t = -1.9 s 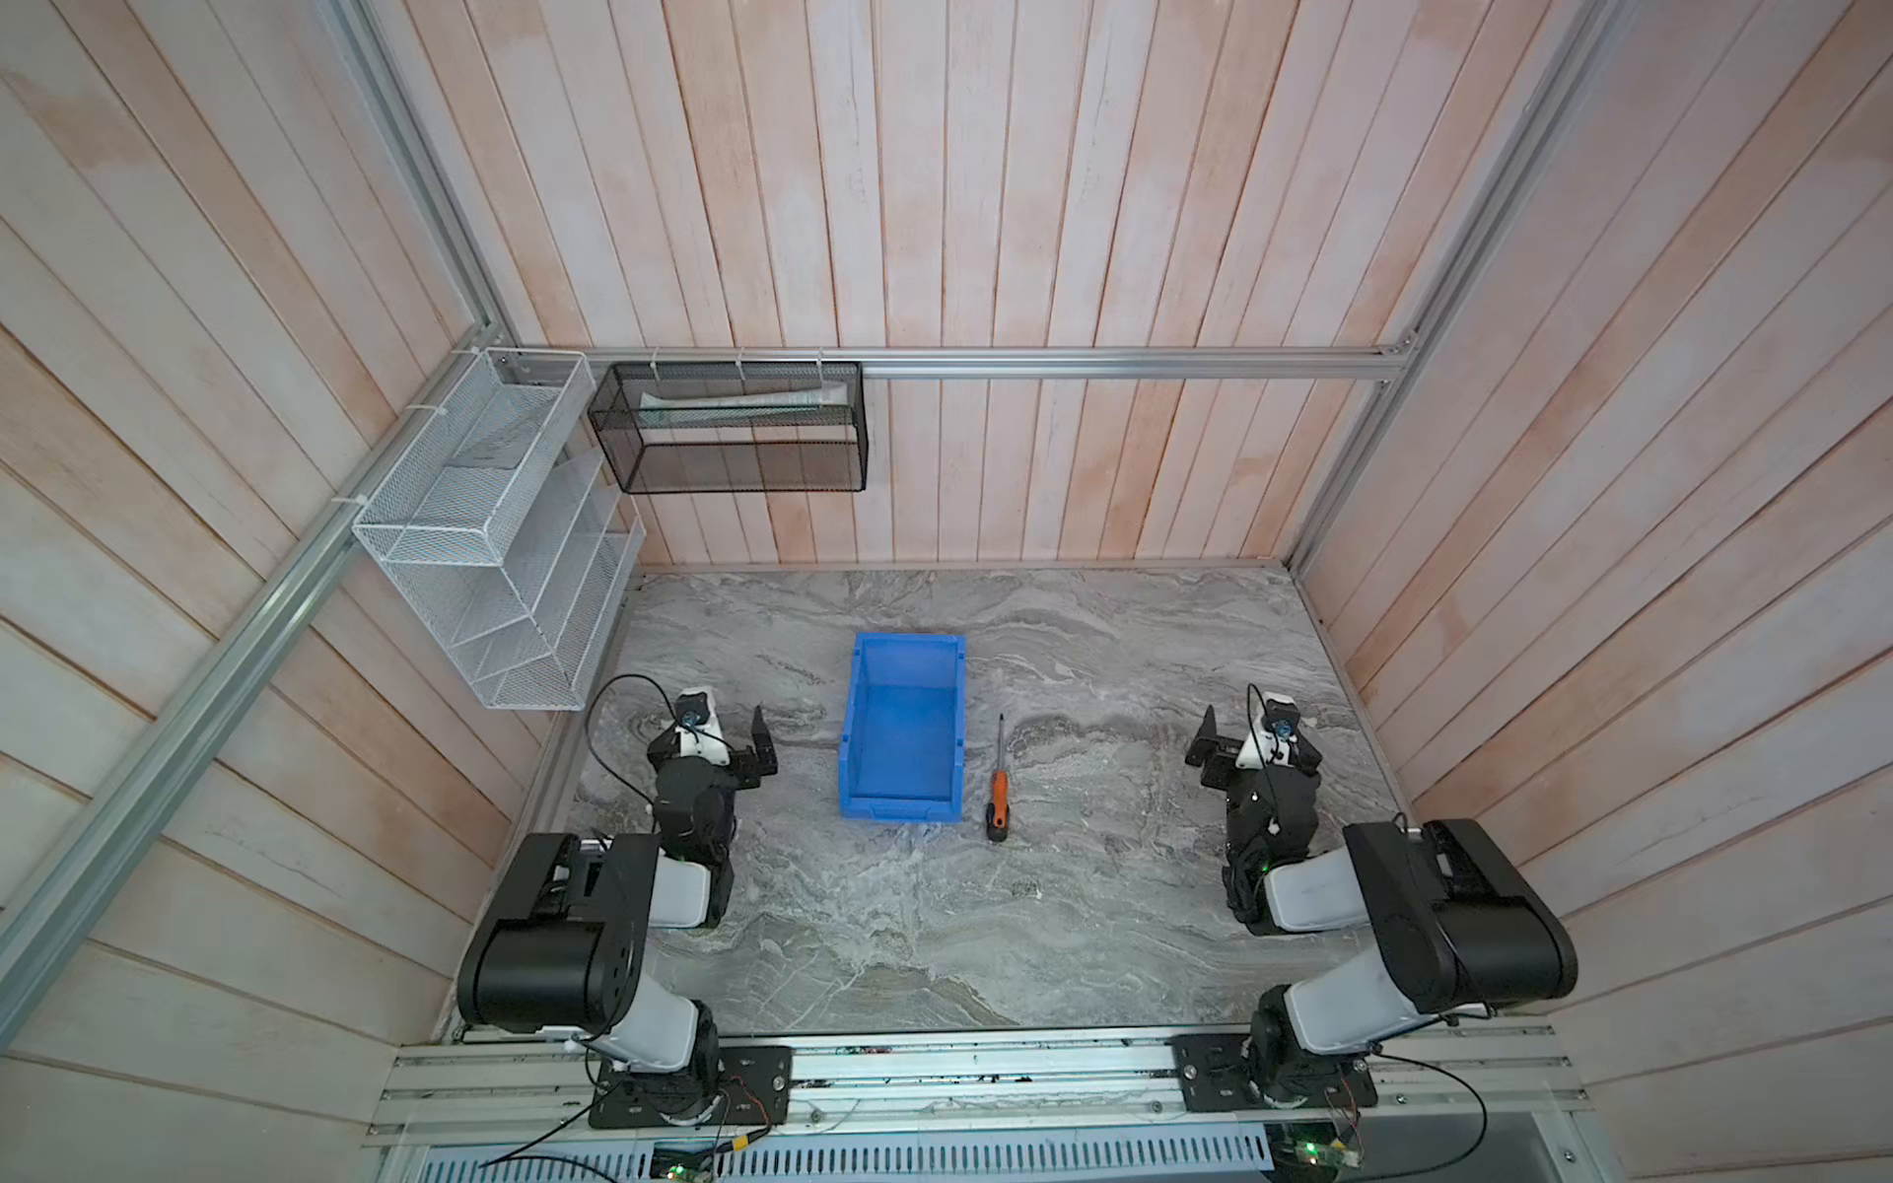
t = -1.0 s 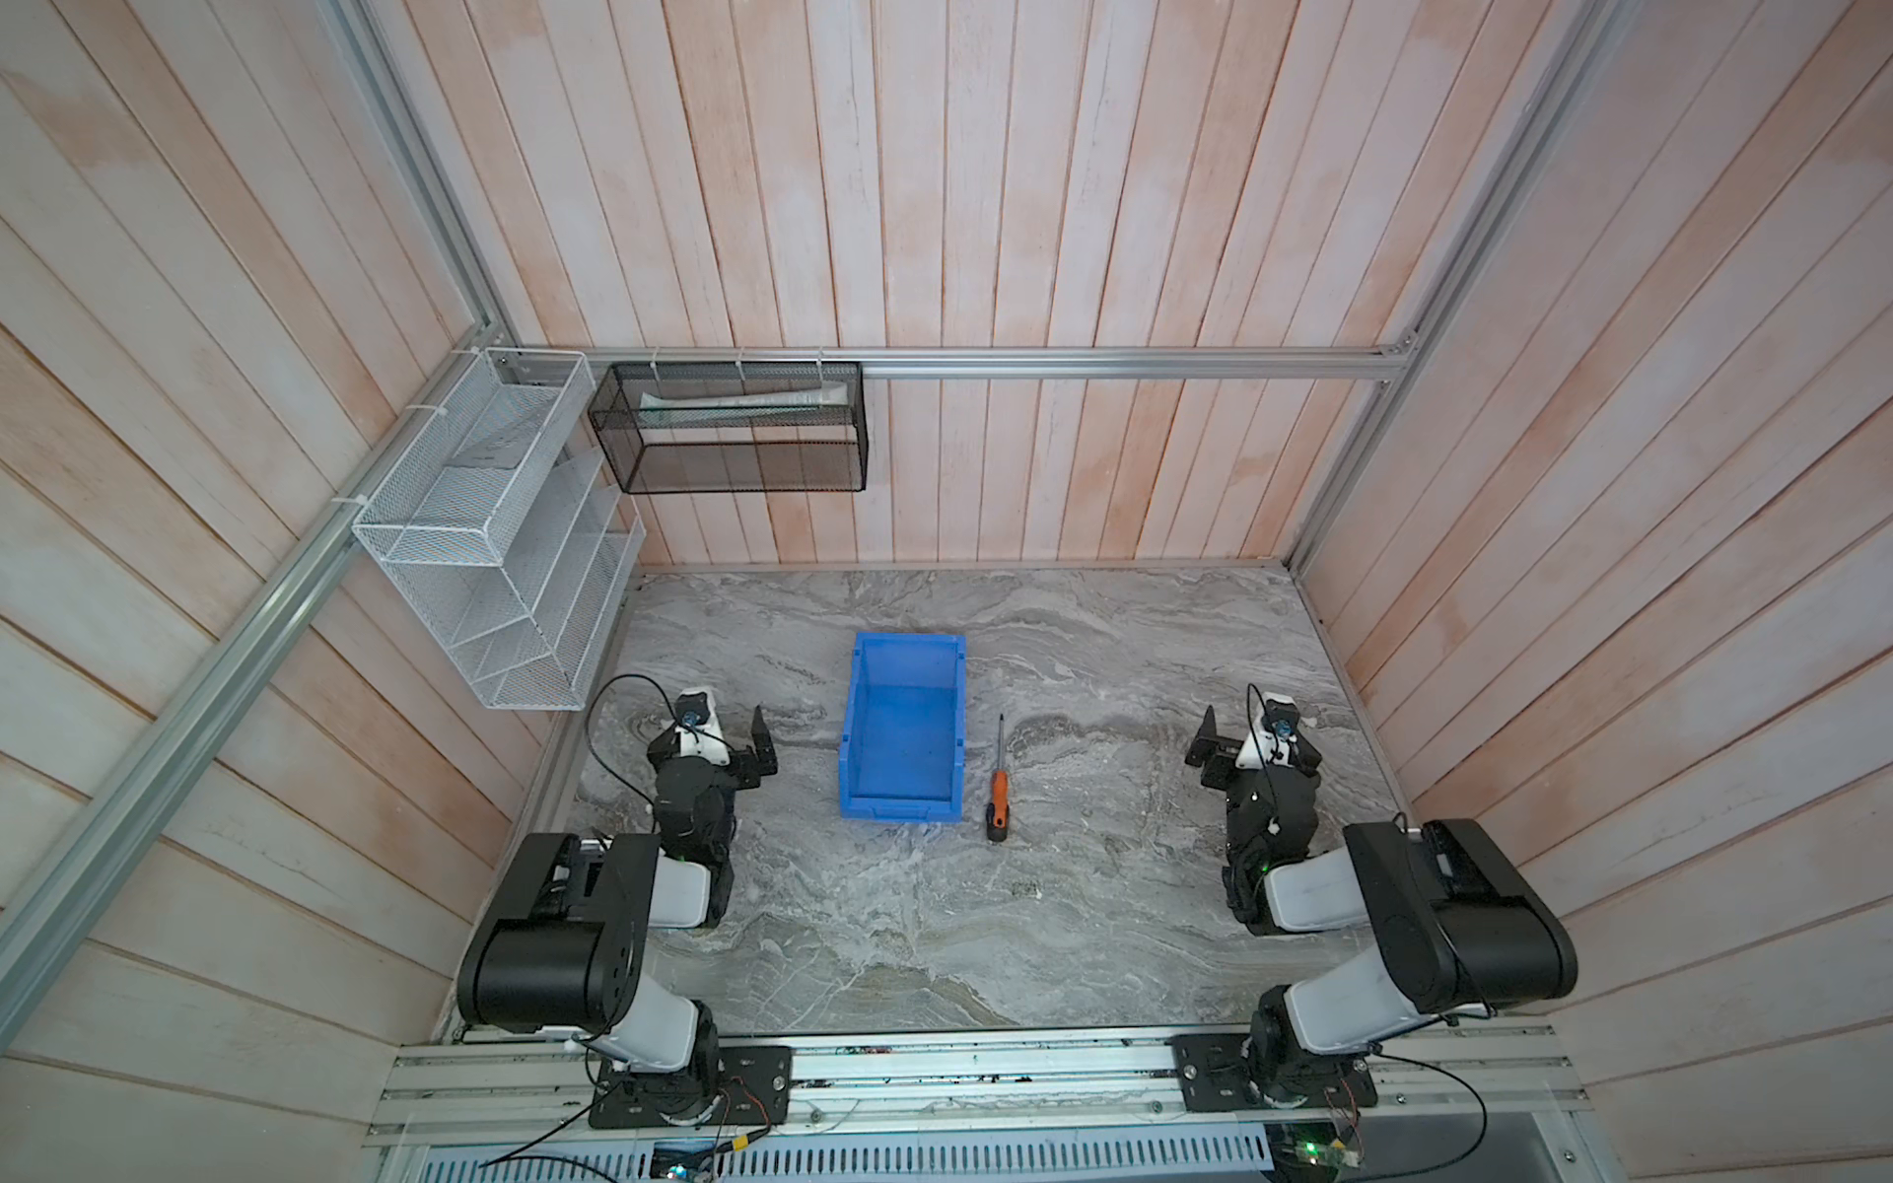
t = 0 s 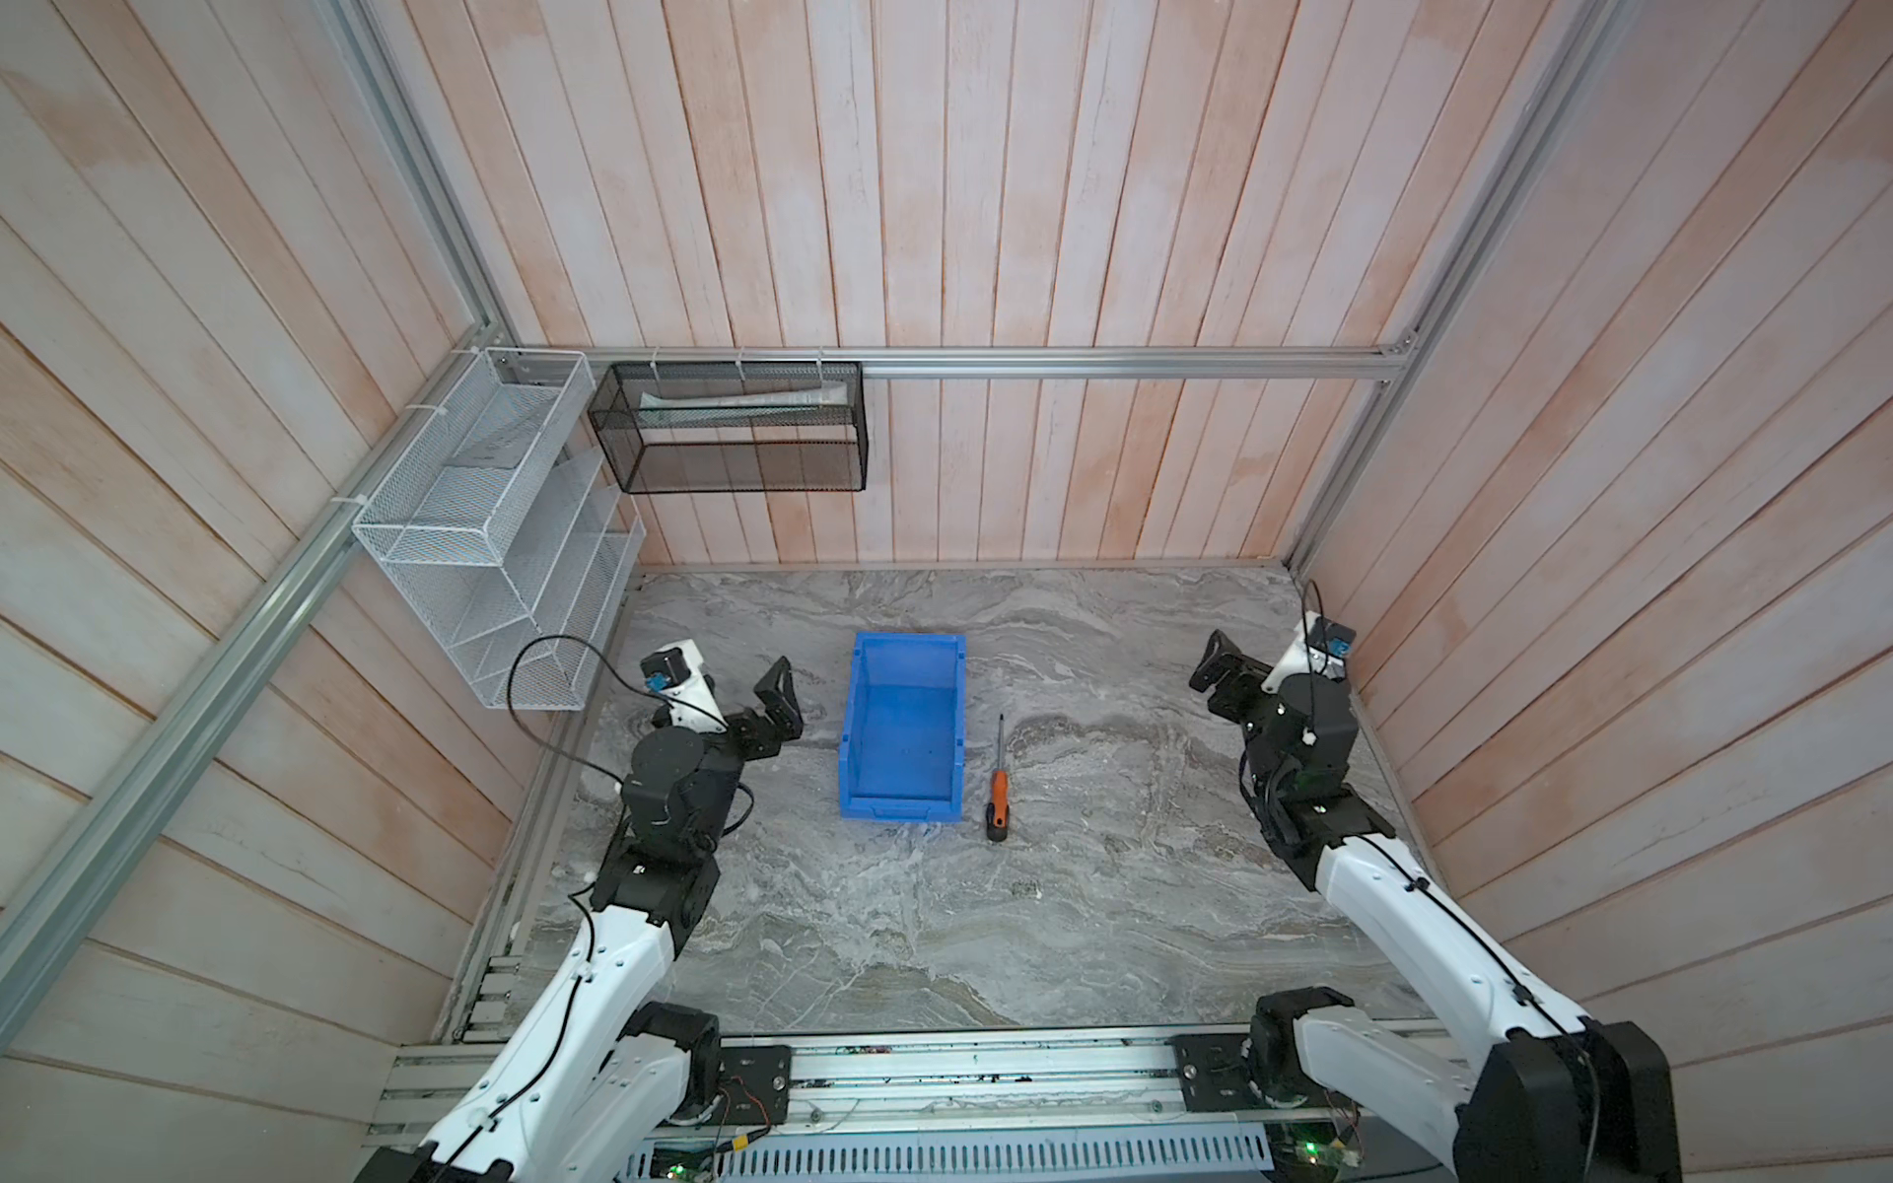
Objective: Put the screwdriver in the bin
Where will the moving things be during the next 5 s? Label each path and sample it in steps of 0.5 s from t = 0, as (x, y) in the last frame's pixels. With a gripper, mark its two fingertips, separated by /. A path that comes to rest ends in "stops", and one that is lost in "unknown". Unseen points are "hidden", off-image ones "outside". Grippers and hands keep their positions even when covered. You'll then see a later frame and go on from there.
orange-handled screwdriver: (997, 790) (997, 790) (997, 790) (1000, 791) (1001, 760) (997, 679) (925, 686) (909, 707) (908, 725) (915, 747) (921, 755)
left gripper: (701, 668)/(784, 657) (873, 744)/(935, 756) (886, 752)/(945, 766) (876, 755)/(935, 768) (867, 749)/(922, 758) (859, 727)/(907, 731) (845, 732)/(884, 733) stops
right gripper: (1216, 627)/(1298, 642) (1046, 773)/(1058, 752) (990, 816)/(1011, 802) (992, 823)/(1012, 814) (996, 793)/(1014, 787) (994, 714)/(1014, 706) (927, 719)/(948, 710) (912, 737)/(932, 728) (908, 752)/(929, 743) (913, 765)/(936, 756) (907, 761)/(942, 752)

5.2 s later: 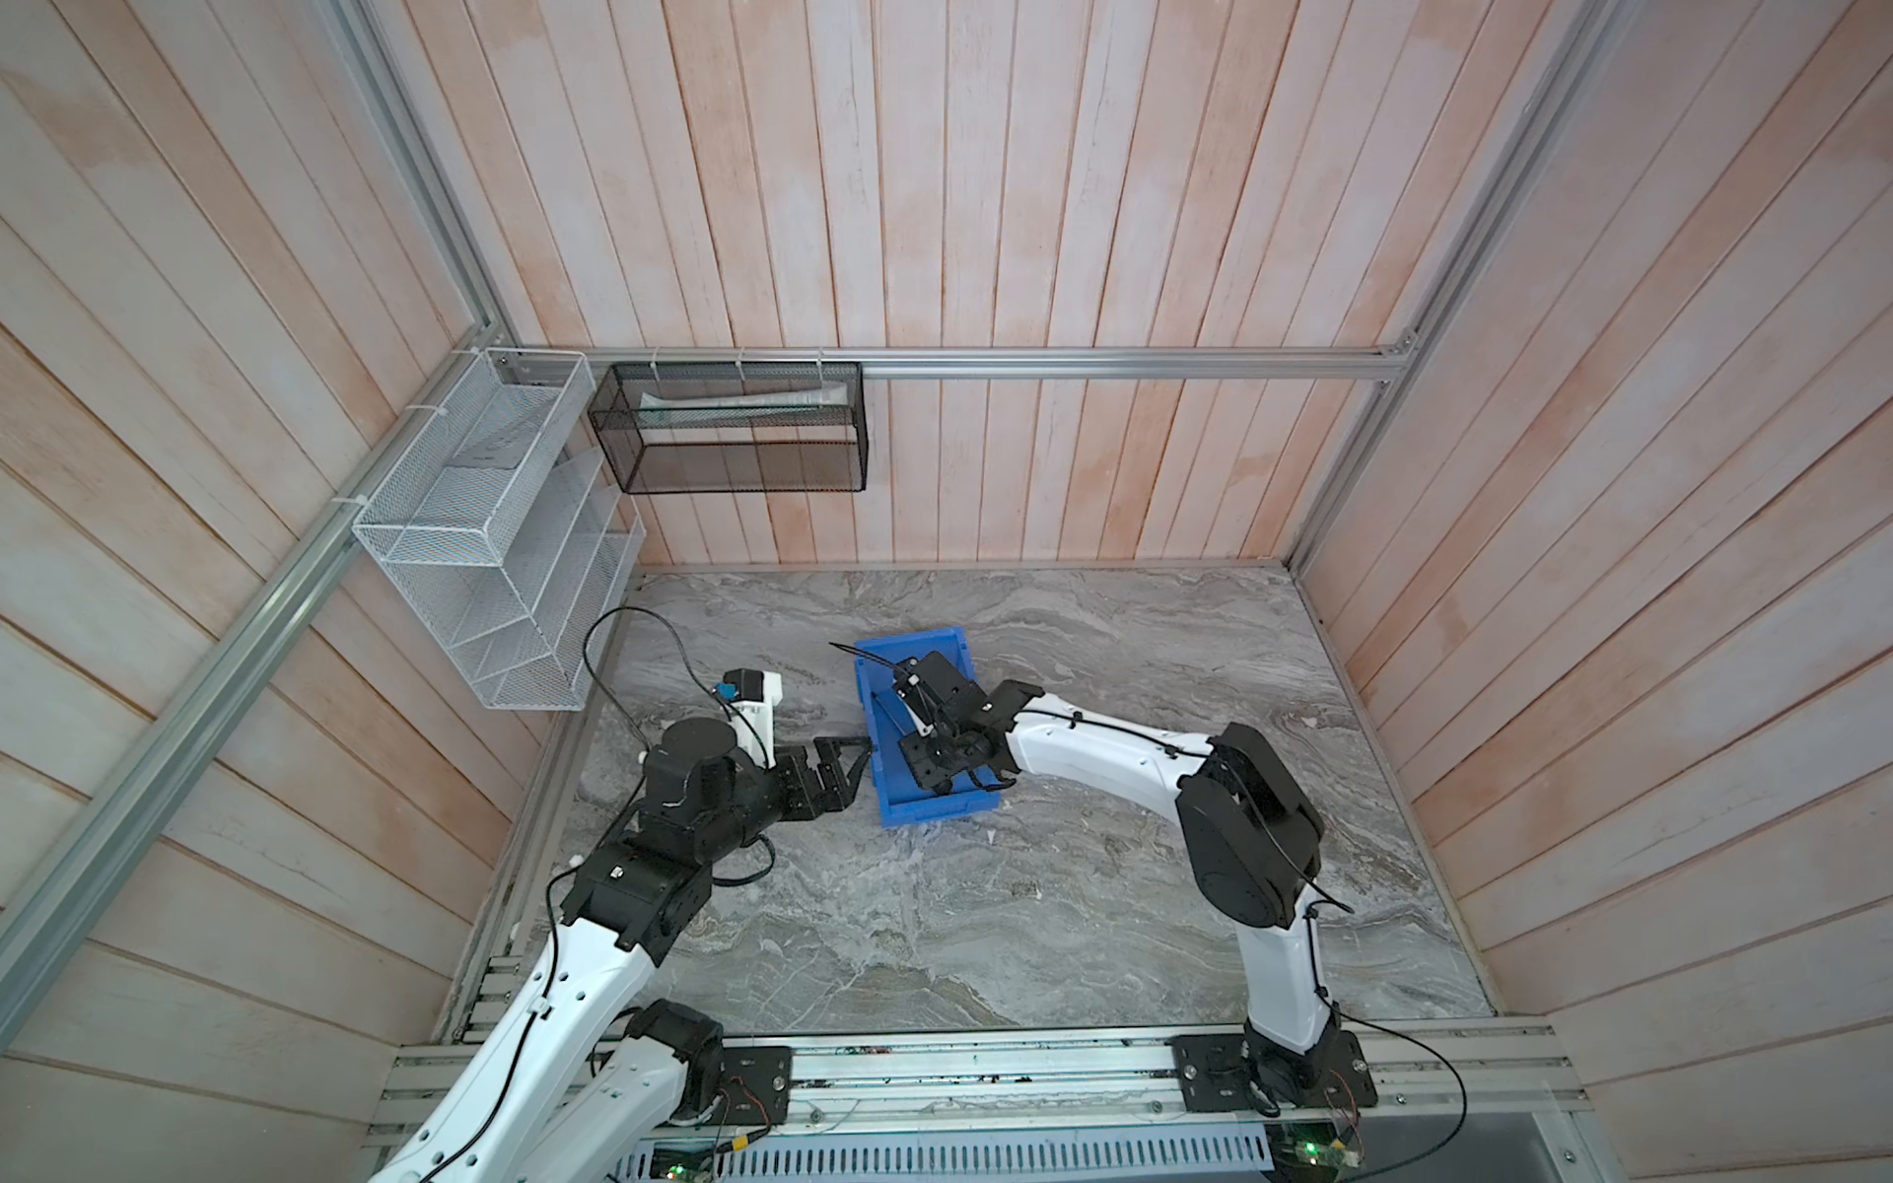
left gripper: (834, 739)/(872, 739) (790, 722)/(841, 718) (677, 672)/(757, 663) (630, 757)/(704, 727) (637, 730)/(711, 706) (671, 713)/(748, 704) stops
right gripper: (905, 760)/(943, 751) (970, 694)/(1015, 688) (1172, 666)/(1248, 674) (1242, 716)/(1319, 760) (1229, 721)/(1322, 765) (1224, 733)/(1322, 772) (1206, 736)/(1307, 761) (1240, 721)/(1328, 757) (1225, 699)/(1308, 717) stops

